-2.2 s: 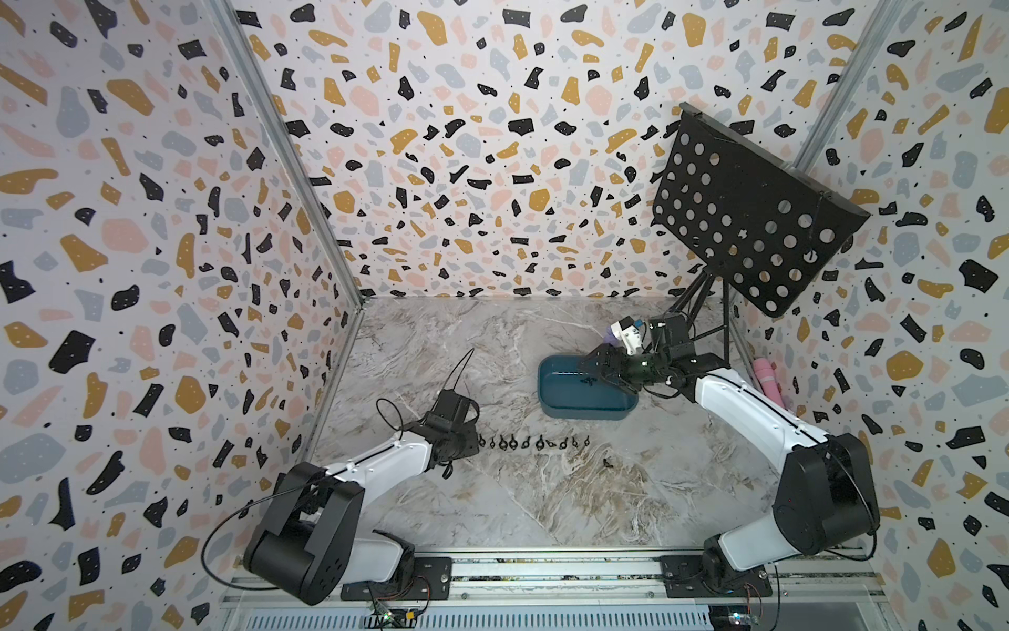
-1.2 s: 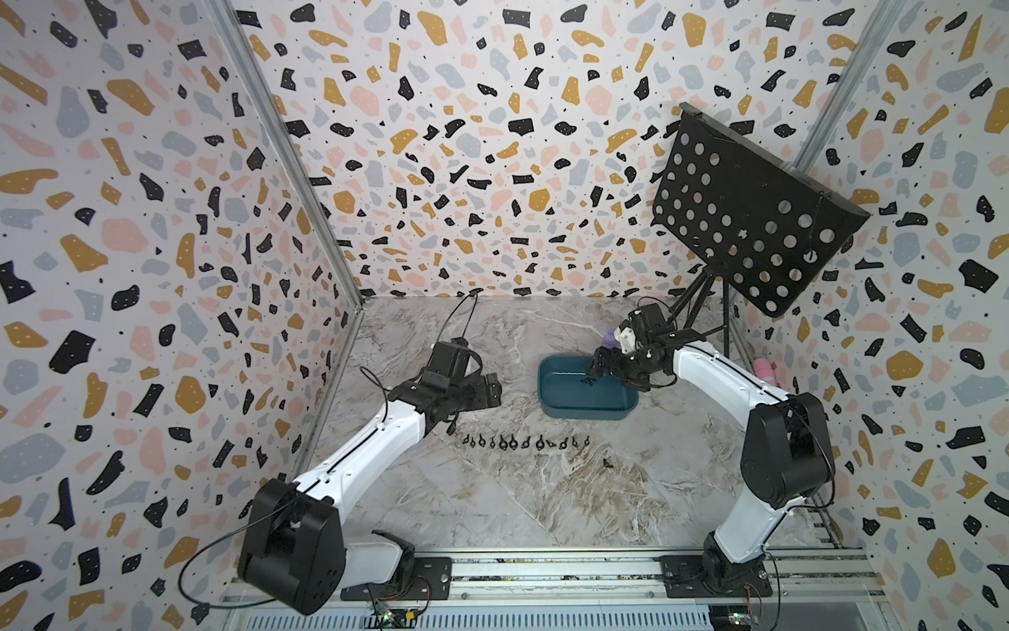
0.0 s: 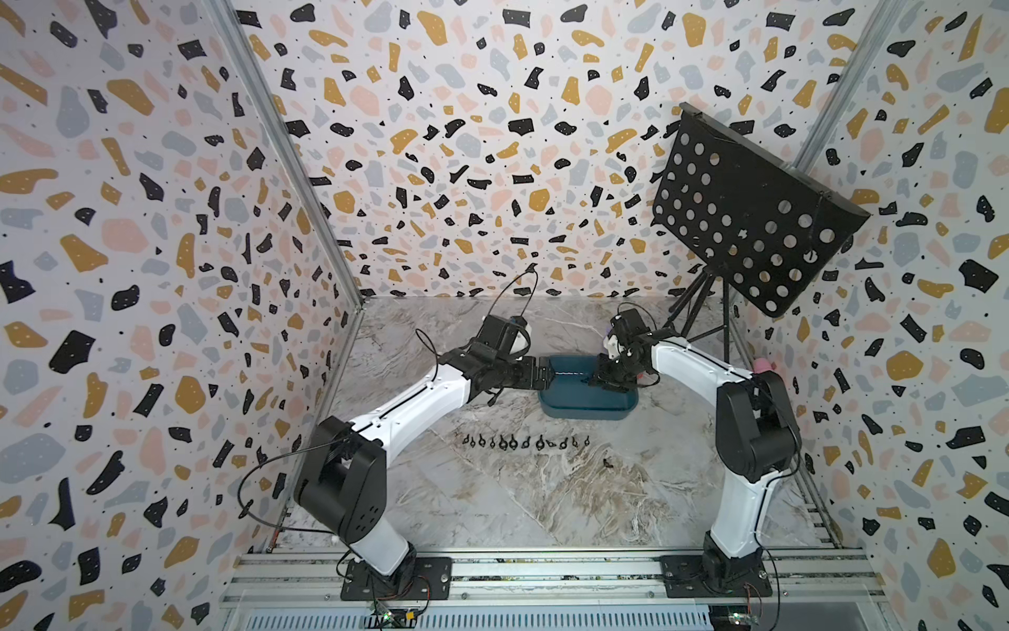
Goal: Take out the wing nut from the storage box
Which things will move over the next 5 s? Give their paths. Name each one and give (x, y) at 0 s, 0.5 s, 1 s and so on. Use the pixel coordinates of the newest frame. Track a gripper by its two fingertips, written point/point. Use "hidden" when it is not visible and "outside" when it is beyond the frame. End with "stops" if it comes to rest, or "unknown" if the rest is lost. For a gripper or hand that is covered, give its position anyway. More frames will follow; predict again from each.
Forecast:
left gripper: (552, 386)/(550, 363) (550, 387)/(549, 364) (549, 388)/(549, 364) (549, 388)/(549, 364) (548, 387)/(548, 364) (557, 387)/(556, 365) (573, 384)/(572, 364) (584, 376)/(582, 359) stops

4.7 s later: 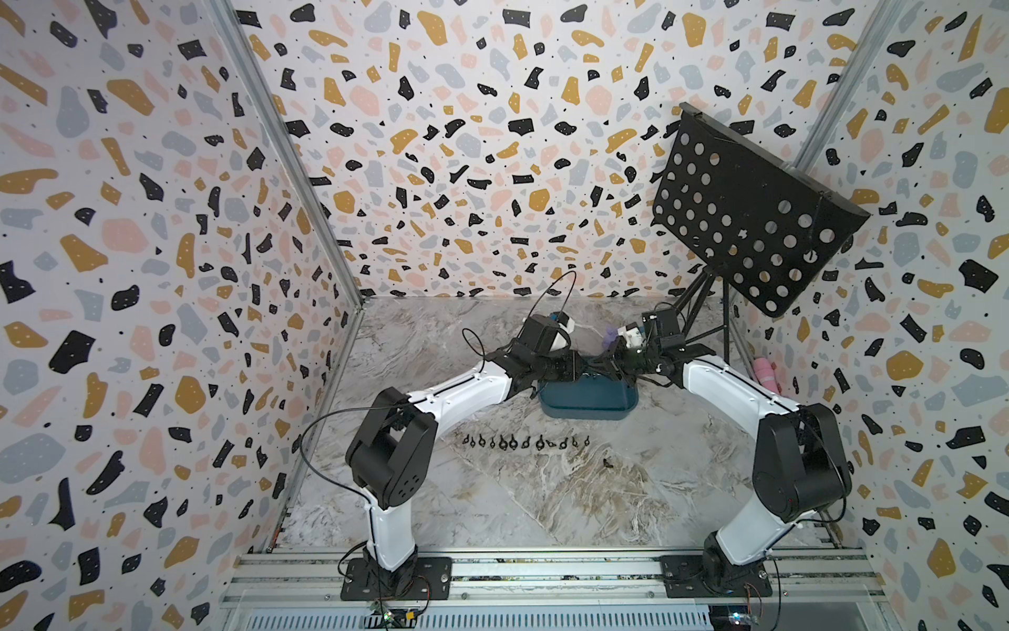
small black wing nut: (583, 366) (582, 366) (580, 365) (579, 364) hidden hidden hidden hidden (457, 440) stops
left gripper: (585, 369)/(585, 363) (583, 369)/(583, 363) (582, 369)/(582, 362) (554, 379)/(554, 372) (490, 407)/(489, 399) (471, 440)/(470, 434) (467, 446)/(465, 440) (467, 446)/(464, 440) (477, 439)/(474, 420) (497, 418)/(492, 390) (504, 412)/(501, 383)
right gripper: (588, 371)/(588, 361) (591, 374)/(588, 358) (605, 375)/(598, 354) (621, 376)/(609, 352) (618, 380)/(607, 358) (605, 385)/(596, 364) (605, 383)/(596, 363) (605, 383)/(596, 363) (602, 378)/(599, 355) (595, 377)/(600, 353) (584, 382)/(589, 359)

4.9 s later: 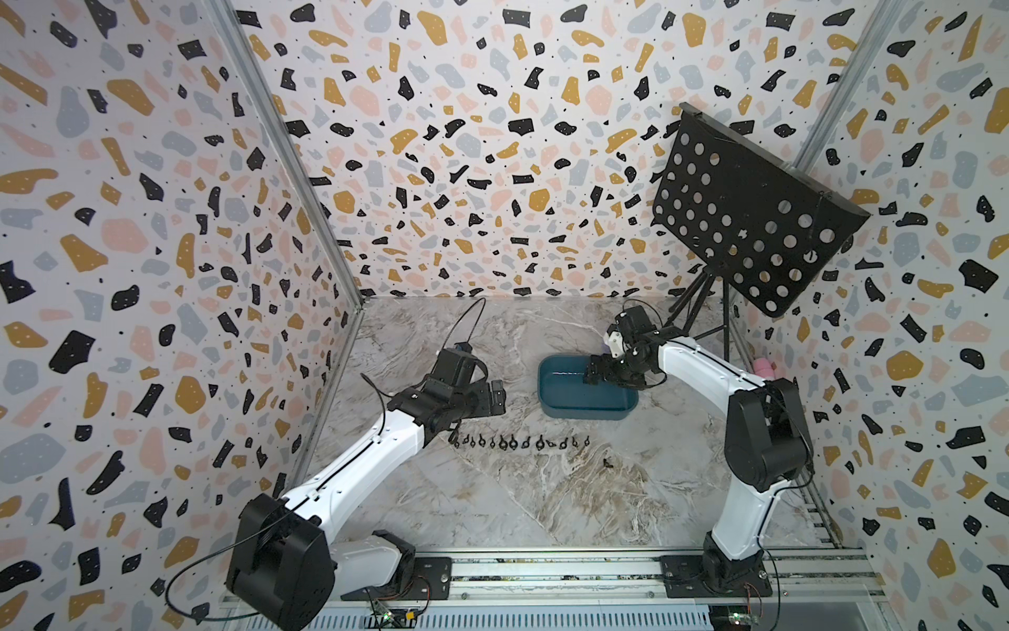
small black wing nut: hidden hidden hidden hidden hidden hidden hidden hidden (575, 362) (562, 363) (549, 364)
left gripper: (504, 412)/(501, 383) (504, 413)/(501, 383) (504, 413)/(501, 383) (504, 413)/(501, 383) (503, 416)/(500, 386) (503, 418)/(500, 386) (500, 416)/(497, 385) (500, 407)/(497, 379) (510, 391)/(506, 369) (526, 381)/(522, 362) (543, 372)/(539, 354)
right gripper: (587, 382)/(591, 358) (575, 383)/(579, 361) (564, 383)/(568, 362) (554, 388)/(559, 369) (566, 388)/(568, 373) (574, 383)/(575, 374) (576, 382)/(576, 375) (578, 375)/(578, 369) (575, 365)/(575, 359) (563, 366)/(563, 360) (550, 367)/(550, 361)

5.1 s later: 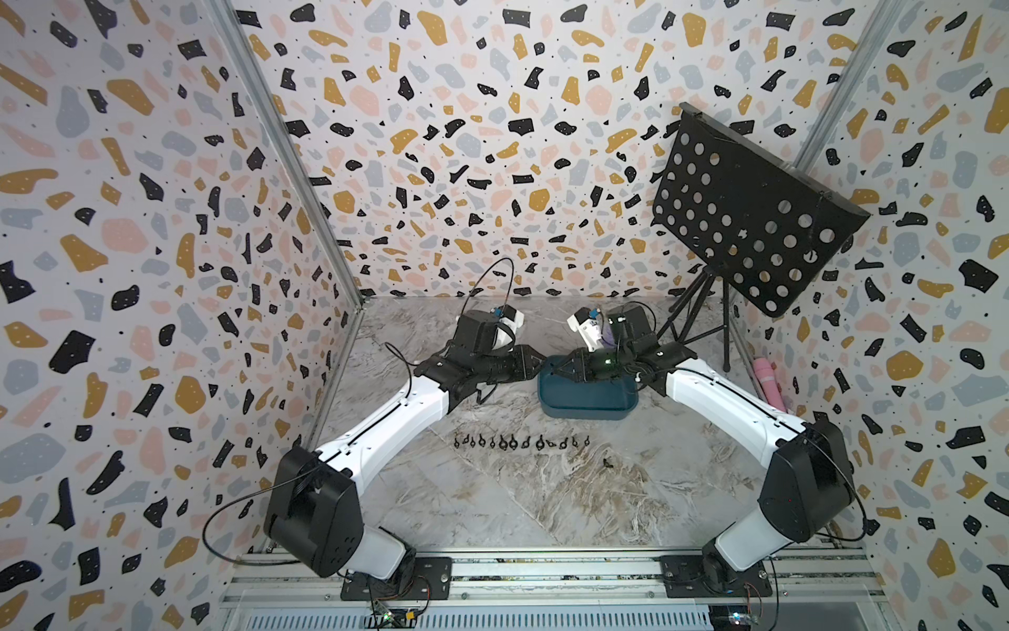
small black wing nut: (547, 364) (547, 364) (547, 364) (544, 363) (501, 373) hidden hidden hidden (449, 442) stops
left gripper: (545, 371)/(541, 353) (549, 369)/(547, 358) (550, 368)/(550, 361) (546, 366)/(546, 360) (501, 376)/(500, 370) (463, 399)/(461, 393) (452, 416)/(450, 411) (452, 429)/(449, 426) (454, 439)/(447, 437) (464, 426)/(460, 405) (448, 404)/(443, 382)
right gripper: (549, 368)/(549, 361) (549, 368)/(549, 361) (549, 369)/(549, 361) (556, 375)/(557, 357) (561, 374)/(564, 354) (571, 380)/(575, 357) (577, 384)/(581, 359) (581, 386)/(584, 360) (583, 388)/(587, 361) (590, 388)/(592, 361) (633, 408)/(632, 380)

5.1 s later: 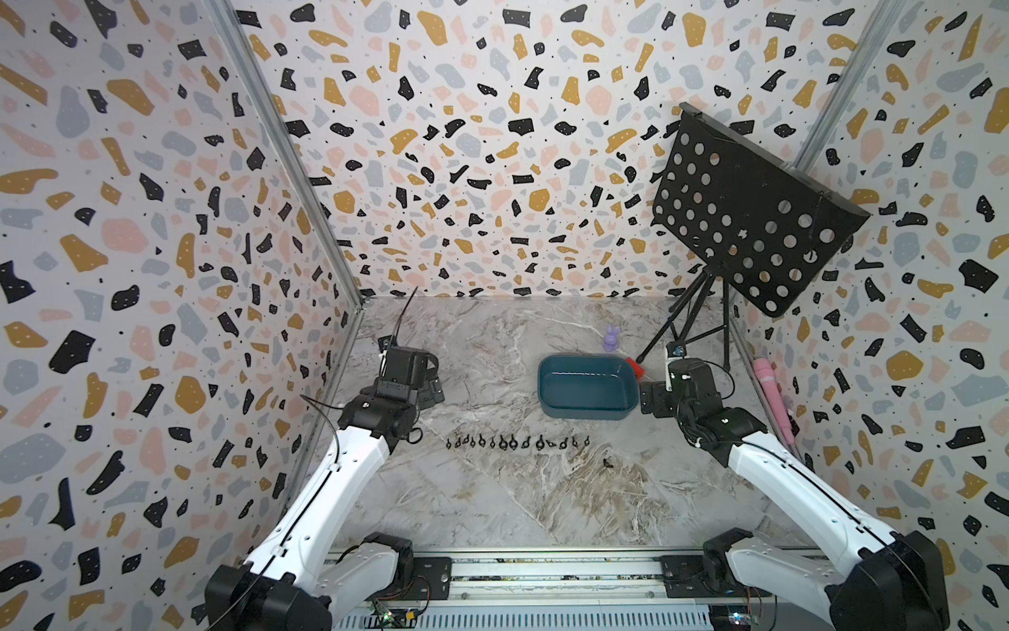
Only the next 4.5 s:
left gripper: (443, 399)/(438, 379) (442, 402)/(415, 389) (442, 404)/(391, 400) (443, 405)/(382, 405) (447, 404)/(387, 404) stops
right gripper: (643, 413)/(642, 385) (651, 409)/(673, 393) (659, 406)/(704, 400) (661, 404)/(718, 404) (658, 405)/(716, 405) (657, 405)/(716, 405) (660, 405)/(722, 405) stops

